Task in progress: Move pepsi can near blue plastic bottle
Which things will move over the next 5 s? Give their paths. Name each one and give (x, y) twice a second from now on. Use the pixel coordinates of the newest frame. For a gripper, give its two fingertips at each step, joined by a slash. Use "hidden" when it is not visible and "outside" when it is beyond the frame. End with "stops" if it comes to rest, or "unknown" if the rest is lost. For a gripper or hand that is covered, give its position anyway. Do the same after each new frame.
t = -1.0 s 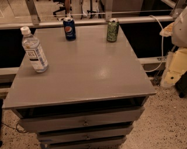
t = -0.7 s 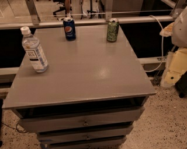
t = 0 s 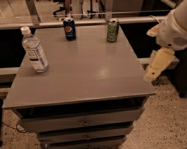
blue pepsi can: (70, 29) (70, 29) (70, 29) (70, 29) (70, 29) (70, 29) (70, 29) (70, 29) (72, 27) (72, 29) (68, 34)
robot gripper with yellow fingers: (148, 79)/(147, 33) (115, 65)/(122, 30) (101, 58)/(111, 28) (94, 54)/(103, 26) (81, 45)/(89, 24) (70, 38)/(77, 22) (65, 33)/(72, 21) (63, 30)/(70, 21) (67, 27)/(70, 23) (67, 30)/(70, 24) (63, 35)/(66, 29)

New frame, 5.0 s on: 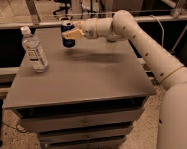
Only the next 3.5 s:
blue pepsi can: (68, 34) (62, 40) (58, 47) (55, 52) (53, 54) stops
robot gripper with yellow fingers: (63, 35)/(66, 29) (57, 42)/(61, 35) (53, 49)/(57, 40) (50, 53)/(54, 45) (48, 56)/(52, 47) (51, 58)/(56, 46) (63, 64)/(68, 39) (80, 65)/(91, 41)

